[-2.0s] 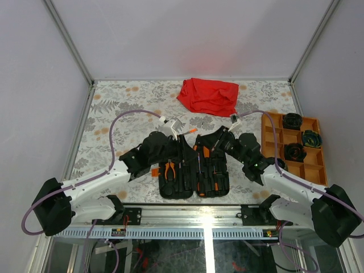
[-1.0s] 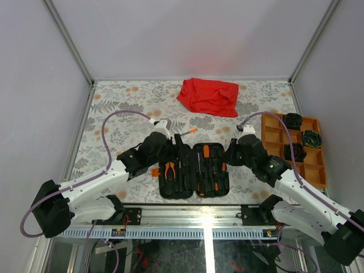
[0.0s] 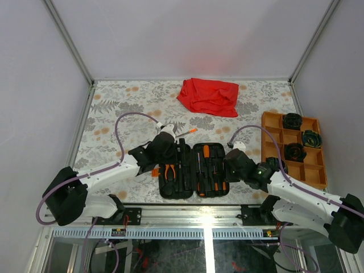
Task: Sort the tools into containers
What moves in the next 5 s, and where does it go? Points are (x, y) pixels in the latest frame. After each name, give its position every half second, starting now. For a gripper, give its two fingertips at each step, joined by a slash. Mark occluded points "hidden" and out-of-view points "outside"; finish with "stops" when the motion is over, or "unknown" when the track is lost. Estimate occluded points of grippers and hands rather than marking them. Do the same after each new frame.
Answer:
robot's left gripper: (176, 157)/(189, 157) (178, 159)/(191, 159) (179, 159)/(192, 159) (180, 159)/(193, 159) (181, 159)/(193, 159) (181, 160)/(194, 160) (184, 165)/(194, 166) (184, 166)/(194, 167) (174, 144)/(189, 145) (174, 132)/(189, 135) (158, 129)/(173, 128)
robot's right gripper: (223, 175)/(224, 175) (223, 177)/(224, 177) (223, 177)/(228, 177) (223, 175)/(225, 174) (223, 176)/(225, 176) (222, 176)/(223, 176) (222, 178)/(222, 178) (220, 175)/(223, 174) (220, 152)/(228, 151) (223, 156)/(231, 155) (217, 157)/(226, 155)

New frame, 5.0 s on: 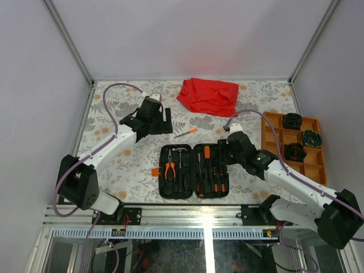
black tool case: (194, 171) (196, 171) (203, 173) stops
small orange and black screwdriver: (222, 179) (224, 179) (232, 179) stops
slim orange-capped tester pen: (186, 133) (186, 133) (186, 133) (186, 133) (186, 133) (186, 133) (186, 133) (191, 131) (192, 130) (200, 129) (210, 134)
robot's left gripper: (156, 130)/(172, 129) (154, 158)/(168, 156) (171, 170)/(186, 170) (153, 144)/(168, 140) (134, 141)/(151, 137) (132, 142)/(149, 138) (132, 142)/(149, 138) (132, 143)/(150, 139) (133, 143)/(150, 139) (133, 143)/(150, 139) (143, 148)/(159, 144)
robot's right gripper: (217, 157)/(226, 155) (209, 149)/(218, 147) (208, 149)/(217, 147) (198, 139)/(209, 132) (187, 139)/(193, 128) (189, 136)/(193, 126) (192, 135)/(194, 129) (196, 135)/(196, 134) (196, 136)/(198, 134) (204, 136)/(204, 136) (212, 141)/(213, 140)

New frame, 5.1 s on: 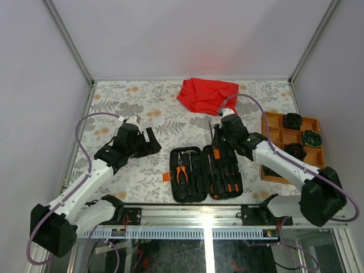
small orange and black screwdriver: (235, 179) (235, 179) (240, 177) stops
slim orange-capped tester pen: (212, 135) (207, 155) (211, 162) (210, 172) (207, 175) stops
robot's left gripper: (146, 150)/(161, 147) (164, 167)/(178, 165) (177, 175)/(190, 175) (175, 169)/(189, 169) stops
robot's right gripper: (213, 143)/(214, 143) (208, 164)/(209, 164) (212, 168)/(213, 168) (212, 181)/(212, 181) (209, 183)/(210, 183) (207, 182)/(211, 181) (208, 171)/(209, 171) (206, 172)/(208, 172) stops

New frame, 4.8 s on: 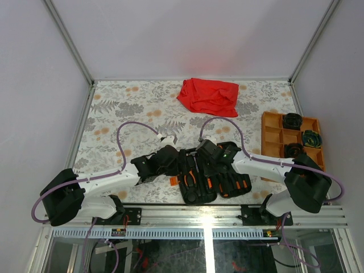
black tool case: (213, 173) (213, 173) (213, 173) (213, 173) (213, 173) (209, 171) (205, 169) (202, 167) stops
small orange and black screwdriver: (242, 176) (242, 176) (242, 176) (242, 176) (242, 176) (238, 176) (234, 176) (230, 174) stops
slim orange-capped tester pen: (207, 176) (207, 176) (207, 176) (207, 176) (207, 176) (203, 173) (199, 170) (196, 168) stops
robot's left gripper: (176, 169)/(190, 168) (176, 169)/(190, 168) (176, 169)/(190, 168) (175, 168)/(189, 167) (176, 169)/(187, 168) (177, 166)/(181, 165) (171, 156)/(172, 156) (168, 154)/(169, 154) (165, 156)/(168, 155) (161, 160)/(164, 159) (157, 166)/(161, 165)
robot's right gripper: (206, 172)/(206, 172) (206, 173)/(206, 173) (205, 173)/(206, 173) (205, 163)/(210, 162) (232, 153)/(240, 154) (232, 156)/(240, 157) (232, 157)/(240, 157) (234, 154)/(242, 156) (228, 156)/(238, 159) stops

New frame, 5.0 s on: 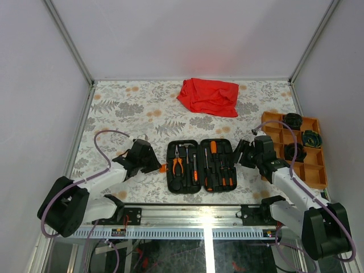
black tool case: (201, 166) (201, 166) (201, 165) (200, 162) (198, 161) (195, 160) (191, 160) (187, 160) (187, 161) stops
small orange and black screwdriver: (230, 173) (230, 173) (230, 171) (229, 165) (224, 163) (220, 162) hidden hidden hidden hidden hidden
robot's left gripper: (157, 166)/(161, 165) (160, 167)/(162, 166) (162, 167)/(163, 167) (162, 167)/(163, 167) (164, 166)/(164, 166) (166, 166)/(166, 166) (166, 166)/(166, 166) (166, 166)/(166, 166) (165, 168)/(166, 168) (164, 168)/(164, 168) (159, 170)/(163, 169)
robot's right gripper: (229, 157)/(239, 160) (227, 161)/(237, 164) (226, 160)/(233, 161) (227, 153)/(231, 154) (220, 148)/(224, 147) (213, 149)/(217, 147) (204, 149)/(208, 146) (191, 152)/(195, 149) (184, 163)/(189, 161) (188, 161)/(198, 157) (190, 159)/(204, 155)

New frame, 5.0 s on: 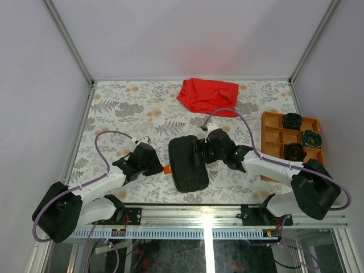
black tool case: (188, 164) (188, 164) (190, 163) (192, 162) (195, 162) stops
robot's left gripper: (159, 169)/(163, 168) (154, 169)/(165, 166) (154, 170)/(169, 165) (163, 165)/(178, 160) (170, 159)/(182, 155) (164, 159)/(177, 156) (167, 163)/(176, 160) (169, 164)/(174, 163) (172, 163)/(176, 162) stops
robot's right gripper: (190, 159)/(205, 155) (189, 160)/(205, 156) (193, 154)/(205, 156) (196, 153)/(208, 156) (200, 153)/(212, 156) stops

